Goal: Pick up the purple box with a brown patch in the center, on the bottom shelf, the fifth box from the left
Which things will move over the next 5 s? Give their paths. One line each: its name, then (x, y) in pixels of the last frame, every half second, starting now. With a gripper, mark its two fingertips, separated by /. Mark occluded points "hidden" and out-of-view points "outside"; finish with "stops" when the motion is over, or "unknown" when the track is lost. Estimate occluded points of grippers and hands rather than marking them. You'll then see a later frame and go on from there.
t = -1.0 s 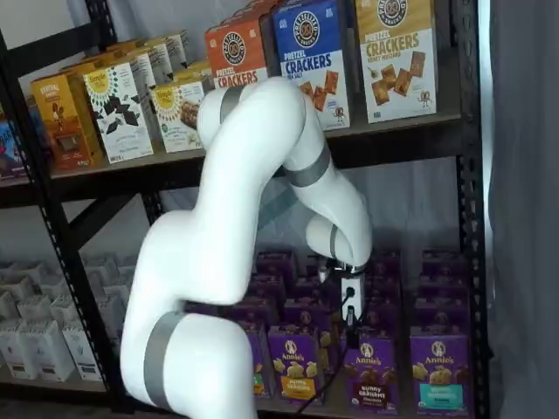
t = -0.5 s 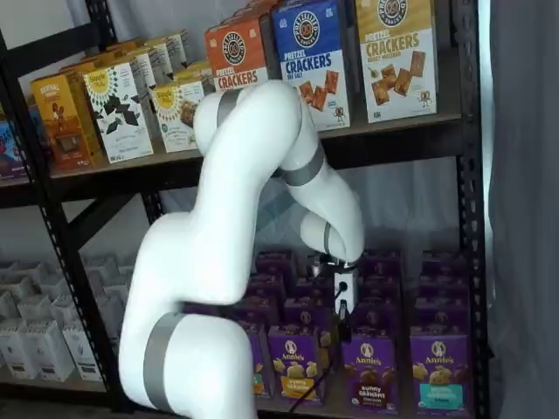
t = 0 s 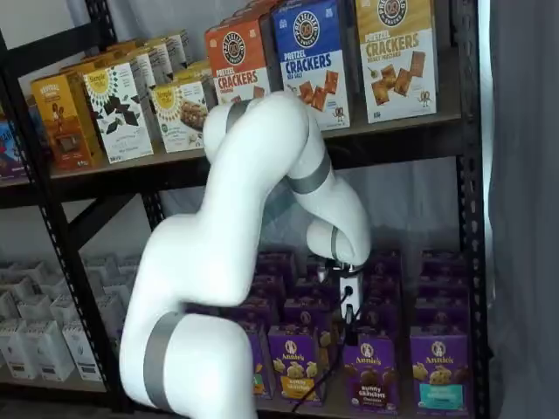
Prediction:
purple box with brown patch: (370, 372) (370, 372) (370, 372) (370, 372) (370, 372) (370, 372) (370, 372) (370, 372) (368, 374) (365, 376) (360, 382)
gripper: (352, 341)/(355, 313) (356, 350)/(359, 322) (357, 360)/(360, 333) (359, 364)/(361, 339) (357, 362)/(359, 342) (357, 363)/(359, 342) (359, 360)/(360, 344) (359, 359)/(360, 347) (359, 360)/(360, 348) (355, 358)/(356, 348) (351, 365)/(352, 354)

